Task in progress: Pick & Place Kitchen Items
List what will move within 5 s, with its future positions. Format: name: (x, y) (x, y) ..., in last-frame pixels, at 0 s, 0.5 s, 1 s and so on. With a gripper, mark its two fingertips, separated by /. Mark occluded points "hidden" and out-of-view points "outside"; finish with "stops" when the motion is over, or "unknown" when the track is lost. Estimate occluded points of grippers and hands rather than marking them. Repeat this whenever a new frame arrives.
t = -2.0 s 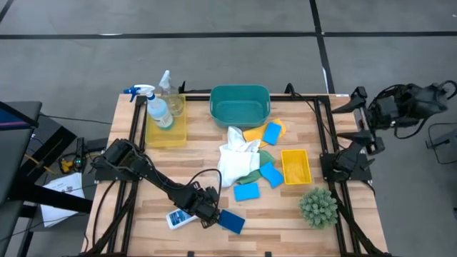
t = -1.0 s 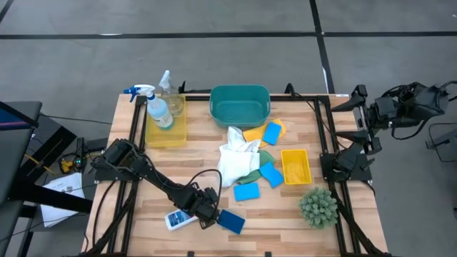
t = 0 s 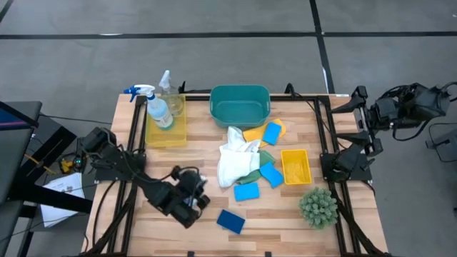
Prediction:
small white bottle: (193, 194) (189, 160) (185, 143) (179, 137) (174, 132) (171, 128) stops
robot's left gripper: (203, 174)/(206, 178) (191, 141)/(196, 143) (181, 111)/(187, 112) (167, 107)/(173, 106) (166, 112)/(171, 112) (164, 112)/(169, 112) (164, 111)/(169, 110) (166, 112)/(172, 112) (168, 116)/(177, 116) (163, 112)/(172, 113) (161, 114)/(170, 115)
robot's right gripper: (333, 135)/(328, 113) (333, 134)/(329, 112) (333, 134)/(328, 113) (333, 136)/(328, 114) (331, 138)/(327, 116) (329, 139)/(325, 117) (330, 138)/(326, 116) (330, 139)/(326, 116) (328, 144)/(323, 120) stops

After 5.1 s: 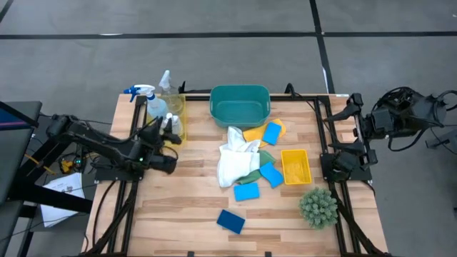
robot's left gripper: (163, 117)/(171, 118) (171, 137)/(177, 142) (170, 154)/(174, 162) (168, 166)/(170, 172) (176, 232)/(176, 232) (226, 207)/(225, 208) (224, 163)/(225, 173) (237, 133)/(238, 144) (245, 144)/(245, 154) (239, 152)/(240, 161) (237, 156)/(238, 163)
robot's right gripper: (327, 145)/(323, 122) (325, 145)/(321, 121) (317, 134)/(318, 113) (315, 125)/(319, 105) (316, 129)/(318, 108) (317, 147)/(314, 126) (307, 149)/(309, 127) stops

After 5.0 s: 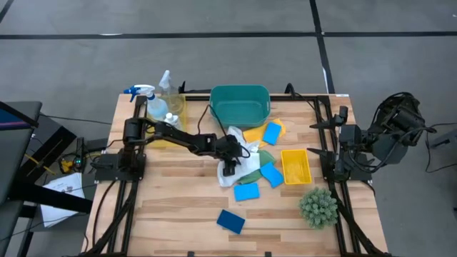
white cloth: (237, 158) (237, 157) (241, 155) (248, 126) (252, 102) (251, 96) (245, 98) (240, 99) (239, 100) (239, 104) (239, 104)
robot's left gripper: (237, 156)/(238, 163) (237, 159)/(237, 160) (242, 151)/(242, 151) (247, 124)/(247, 124) (246, 99)/(246, 99) (247, 91)/(247, 91) (239, 98)/(240, 98) (234, 100)/(234, 100) (233, 98)/(235, 101) (234, 98)/(238, 105) (236, 97)/(239, 102)

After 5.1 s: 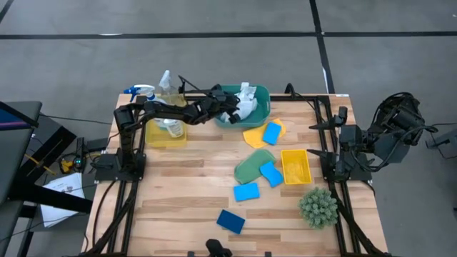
robot's left gripper: (236, 97)/(238, 101) (239, 94)/(239, 94) (246, 96)/(246, 96) (243, 101)/(243, 101) (244, 102)/(245, 102) (252, 121)/(253, 123) (247, 154)/(246, 161) (236, 178)/(234, 186) (220, 174)/(220, 182) (197, 155)/(201, 162) (198, 171)/(199, 179)
robot's right gripper: (307, 149)/(309, 128) (307, 149)/(309, 128) (307, 149)/(308, 127) (307, 151)/(308, 129) (307, 151)/(308, 129) (307, 151)/(308, 129) (307, 151)/(308, 130) (298, 172)/(297, 151) (275, 194)/(277, 174) (261, 198)/(263, 179) (249, 214)/(247, 198)

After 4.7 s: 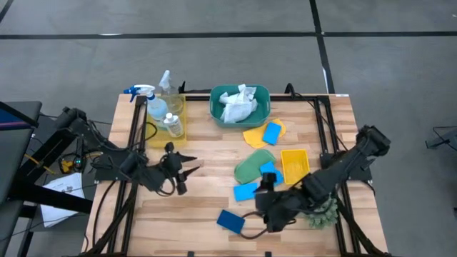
light blue sponge: (246, 192) (246, 192) (246, 192) (246, 192) (246, 192) (246, 192) (246, 192) (244, 191) (248, 194) (259, 188) (280, 175)
robot's left gripper: (197, 158)/(200, 166) (197, 177)/(197, 184) (196, 182)/(196, 189) stops
robot's right gripper: (254, 212)/(253, 193) (249, 215)/(247, 201) (248, 201)/(247, 193) (250, 190)/(252, 183) (254, 192)/(258, 189) (256, 189)/(262, 185) (255, 192)/(261, 187) (253, 192)/(258, 189) (258, 193)/(258, 193) (271, 182)/(271, 182) (291, 163)/(291, 163)

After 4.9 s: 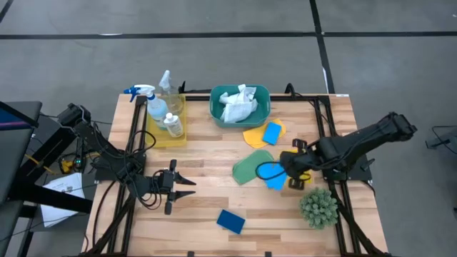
light blue sponge: (278, 177) (288, 168) (296, 162) (297, 164) (296, 165) (295, 166) stops
robot's right gripper: (286, 167)/(286, 167) (299, 153)/(299, 153) (298, 149)/(298, 149) (300, 153)/(300, 153) (299, 153)/(299, 153) (299, 154)/(299, 154) (299, 158)/(298, 154) (288, 153)/(288, 146) (268, 161)/(270, 156) (263, 169)/(266, 166) (262, 178)/(266, 174)

